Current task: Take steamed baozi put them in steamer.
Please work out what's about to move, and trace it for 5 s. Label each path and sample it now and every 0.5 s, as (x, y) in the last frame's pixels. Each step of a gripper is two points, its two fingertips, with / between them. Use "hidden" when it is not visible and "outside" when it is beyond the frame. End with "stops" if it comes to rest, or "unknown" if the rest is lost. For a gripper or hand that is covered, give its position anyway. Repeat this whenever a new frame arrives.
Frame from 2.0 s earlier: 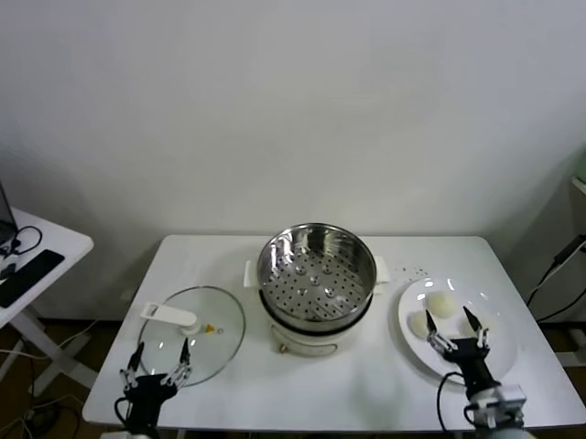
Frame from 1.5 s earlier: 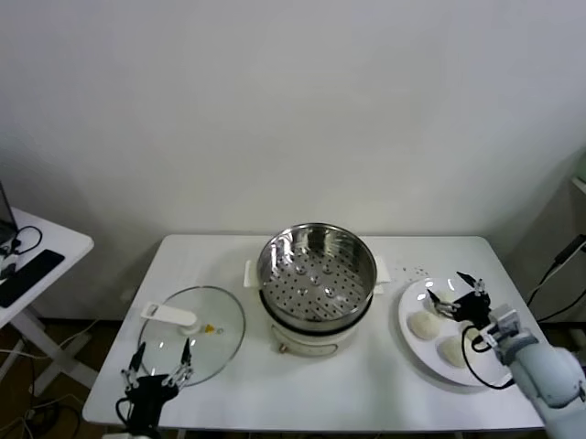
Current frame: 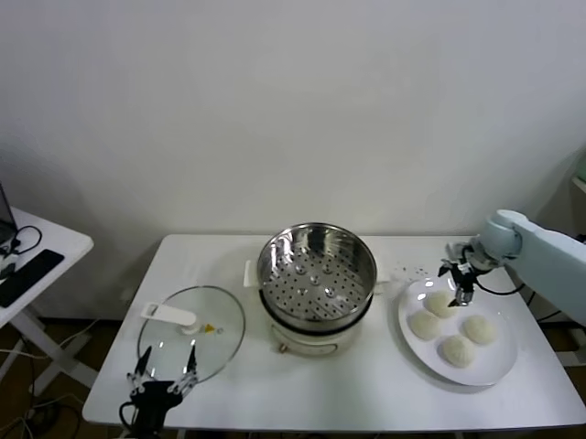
white baozi: (442, 305) (442, 303) (442, 301) (432, 294) (385, 271) (337, 248) (318, 243) (316, 250) (314, 257) stops
robot's right gripper: (441, 280)/(451, 310) (443, 290)/(453, 319) (440, 292)/(448, 318) (435, 271)/(444, 292) (375, 214)/(390, 235) (313, 230)/(336, 246) (300, 242)/(325, 251) (302, 250)/(326, 257) (299, 247)/(331, 256) (339, 223)/(369, 241) (415, 247)/(436, 276)

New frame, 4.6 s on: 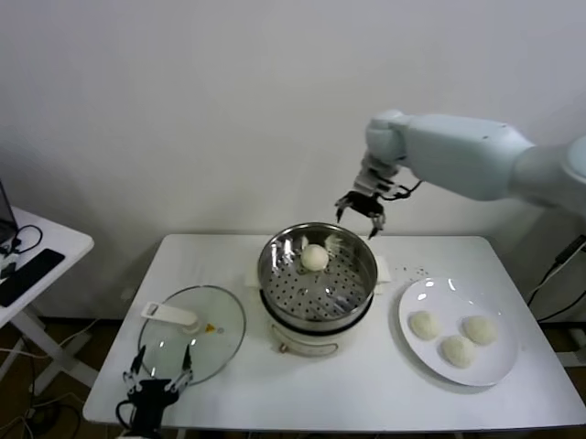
white baozi: (424, 325) (424, 325) (424, 325) (424, 325) (423, 324) (422, 304) (420, 285) (399, 270) (348, 262) (305, 257) (298, 264)
robot's right gripper: (356, 218)/(385, 239) (423, 259)/(442, 290) (432, 300)/(444, 332) (421, 306)/(430, 337) (416, 307)/(424, 336) (418, 307)/(426, 331) (418, 285)/(429, 308) (391, 240)/(405, 264) (326, 231)/(340, 255) (295, 249)/(306, 272) (286, 261)/(297, 282)

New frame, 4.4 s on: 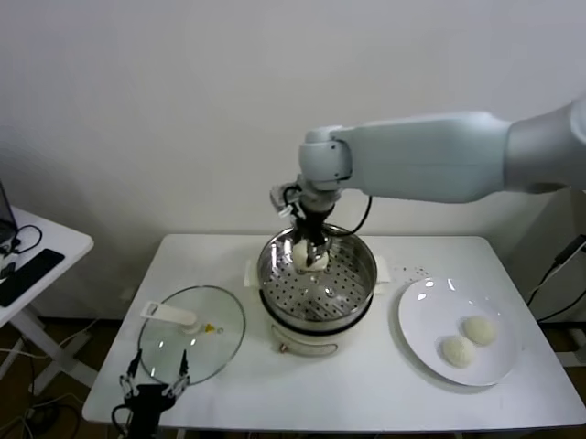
white baozi: (307, 255) (300, 263) (293, 271) (289, 275) stops
white baozi: (457, 350) (457, 350) (457, 350) (457, 350) (457, 350) (457, 350) (457, 350) (458, 350) (445, 331) (414, 284) (368, 265)
robot's left gripper: (141, 348)/(185, 349) (141, 350)/(184, 350) (142, 350)/(184, 351) (141, 351)/(184, 352) (140, 352)/(183, 353) (141, 356)/(184, 357) stops
robot's right gripper: (296, 246)/(309, 269) (286, 259)/(298, 280) (281, 264)/(292, 285) (284, 259)/(300, 288) (356, 260)/(377, 291) (424, 301)/(444, 335) (447, 326)/(464, 360) (457, 337)/(471, 371) (455, 336)/(466, 363) (424, 280)/(439, 305) (352, 252)/(378, 270)

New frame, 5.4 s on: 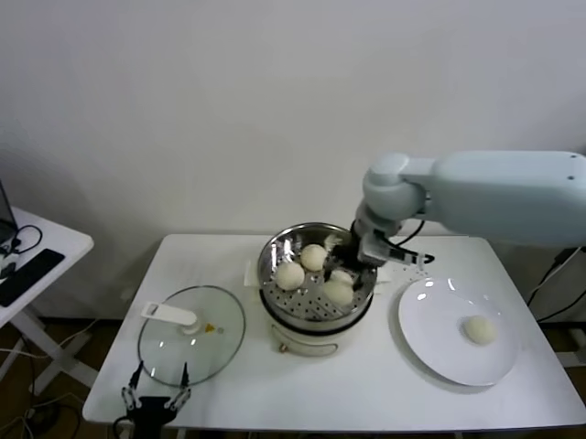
white baozi: (338, 292) (324, 303) (313, 307) stops
white baozi: (480, 329) (480, 329) (480, 329) (480, 329) (480, 329) (480, 329) (480, 329) (479, 329) (471, 322) (431, 290) (391, 258)
robot's left gripper: (143, 360)/(186, 361) (142, 360)/(184, 361) (141, 361)/(183, 362) (141, 362)/(184, 363) (144, 361)/(187, 363) (144, 364)/(186, 366) (139, 372)/(182, 374) (139, 375)/(181, 376) (138, 373)/(180, 375) stops
robot's right gripper: (325, 283)/(353, 293) (309, 302)/(335, 308) (295, 305)/(328, 311) (318, 287)/(356, 295) (391, 247)/(423, 273) (455, 274)/(475, 307) (476, 299)/(492, 330) (476, 315)/(491, 346) (476, 318)/(487, 340) (452, 276)/(465, 298) (396, 234)/(411, 258)

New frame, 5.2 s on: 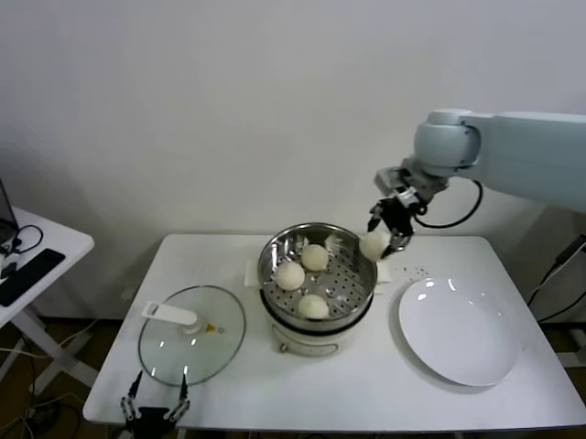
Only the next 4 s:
white baozi: (375, 245) (355, 263) (352, 275) stops
robot's left gripper: (142, 370)/(184, 372) (145, 371)/(186, 374) (144, 373)/(186, 376) (144, 371)/(185, 374) (143, 370)/(185, 373) (149, 365)/(191, 368) (151, 361)/(192, 363) (149, 359)/(191, 361) (149, 356)/(191, 358)
robot's right gripper: (373, 235)/(386, 259) (350, 253)/(362, 276) (348, 266)/(359, 288) (347, 257)/(360, 288) (346, 227)/(351, 262) (353, 206)/(336, 239) (379, 216)/(348, 239) (415, 319)/(379, 329) (433, 339)/(394, 345)

